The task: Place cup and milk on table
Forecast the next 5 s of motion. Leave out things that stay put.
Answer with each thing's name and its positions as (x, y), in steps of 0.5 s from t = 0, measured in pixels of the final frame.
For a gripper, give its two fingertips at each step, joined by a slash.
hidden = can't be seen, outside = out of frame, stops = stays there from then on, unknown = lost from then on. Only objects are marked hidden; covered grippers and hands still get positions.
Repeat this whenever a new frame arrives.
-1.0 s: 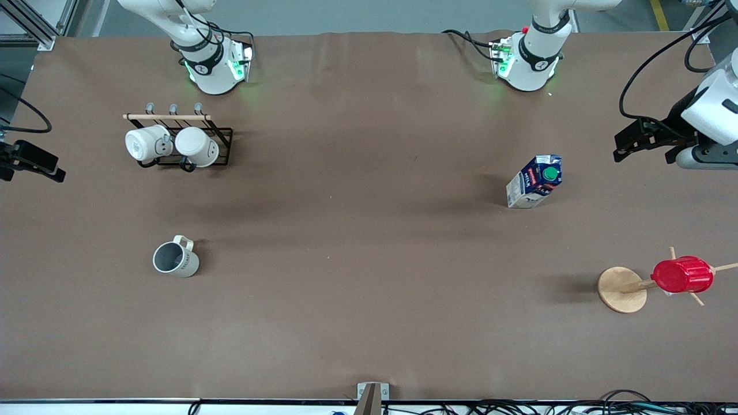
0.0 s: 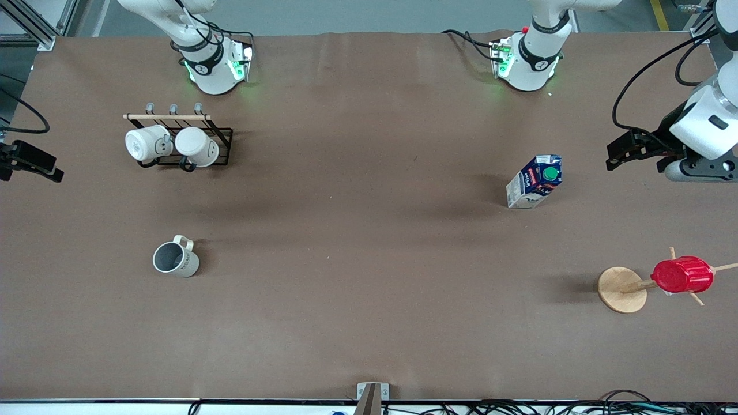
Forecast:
blue and white milk carton: (534, 182) (534, 182) (534, 182) (534, 182) (534, 182) (534, 182) (535, 184) (502, 192) (455, 201) hidden hidden
robot's left gripper: (610, 167)/(657, 168) (591, 180)/(634, 181) (556, 175)/(593, 177) (547, 174)/(583, 176) (542, 173)/(576, 174) (535, 172)/(568, 174) (536, 173)/(562, 175) (545, 185)/(561, 186) (474, 194)/(489, 194) (403, 192)/(417, 191) (398, 193)/(411, 192)
robot's right gripper: (12, 176)/(59, 177) (12, 176)/(59, 177) (12, 176)/(59, 177) (12, 176)/(59, 177) (11, 176)/(58, 177) (11, 176)/(58, 178) (11, 176)/(58, 178) (11, 176)/(58, 178) (11, 176)/(59, 178) (11, 176)/(59, 178) (22, 220)/(67, 223)

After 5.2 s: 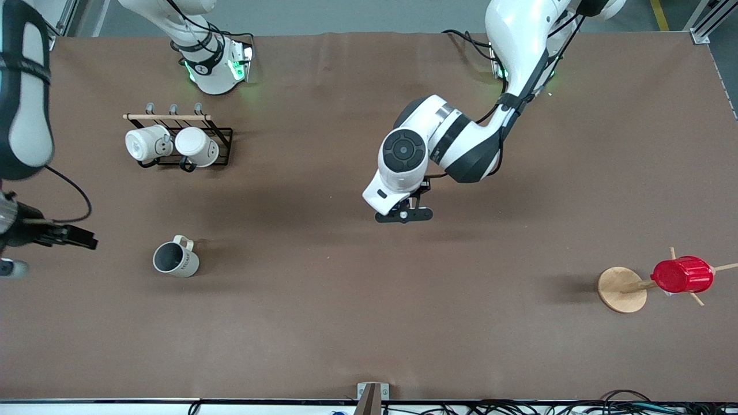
light grey mug: (175, 257) (175, 257) (175, 257) (175, 257) (173, 260) (222, 249) (293, 230) (337, 216) (349, 211) stops
robot's left gripper: (394, 193)/(407, 192) (390, 191)/(402, 190) (388, 190)/(400, 190) (378, 192)/(405, 191) (398, 188)/(436, 184) (457, 179)/(497, 173) (520, 163)/(562, 161) (559, 167)/(603, 166) (583, 179)/(629, 178) (606, 179)/(653, 180) (611, 178)/(659, 178)
robot's right gripper: (54, 242)/(93, 245) (107, 260)/(140, 262) (133, 262)/(164, 262) (146, 259)/(168, 260) (159, 260)/(161, 260) (171, 258)/(172, 258) (282, 232)/(283, 232) (323, 214)/(325, 214) (337, 208)/(339, 209) (330, 208)/(347, 210) (264, 223)/(299, 230)

